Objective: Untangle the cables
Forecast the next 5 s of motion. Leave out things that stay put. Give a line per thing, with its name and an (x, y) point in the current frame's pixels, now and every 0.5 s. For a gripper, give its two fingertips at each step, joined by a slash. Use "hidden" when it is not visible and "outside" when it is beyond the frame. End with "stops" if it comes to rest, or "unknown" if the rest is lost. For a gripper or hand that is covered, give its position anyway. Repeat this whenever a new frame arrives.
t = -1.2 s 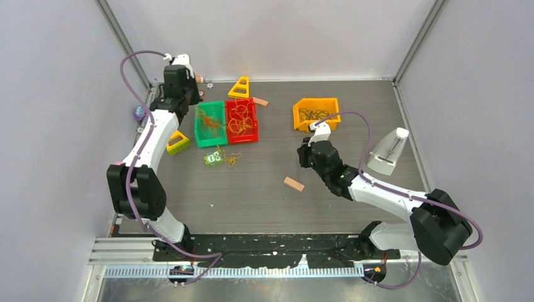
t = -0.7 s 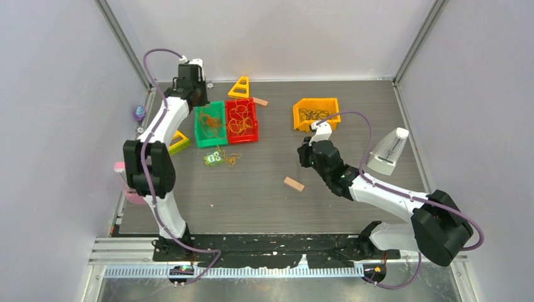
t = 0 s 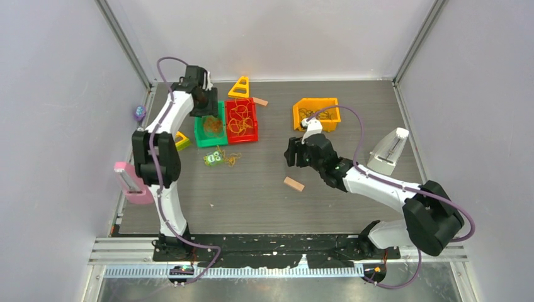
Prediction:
yellow cable: (230, 157) (230, 157) (230, 157) (233, 157) (242, 135) (242, 121) (238, 125) stops
robot's left gripper: (203, 116)/(217, 115) (207, 126)/(229, 127) (225, 150)/(241, 153) (236, 159)/(237, 159) (244, 137)/(245, 137) (244, 103)/(245, 103) (233, 126)/(246, 126) (217, 122)/(240, 124) (196, 144)/(220, 146) (173, 145)/(199, 143) (177, 151)/(201, 151)
robot's right gripper: (285, 154)/(300, 151) (283, 155)/(298, 152) (290, 156)/(305, 153) (292, 154)/(307, 152) (294, 154)/(309, 152) (297, 151)/(312, 149) (307, 150)/(323, 150) (306, 143)/(328, 139) (328, 145)/(353, 142) (353, 145)/(378, 149) (348, 144)/(372, 146)

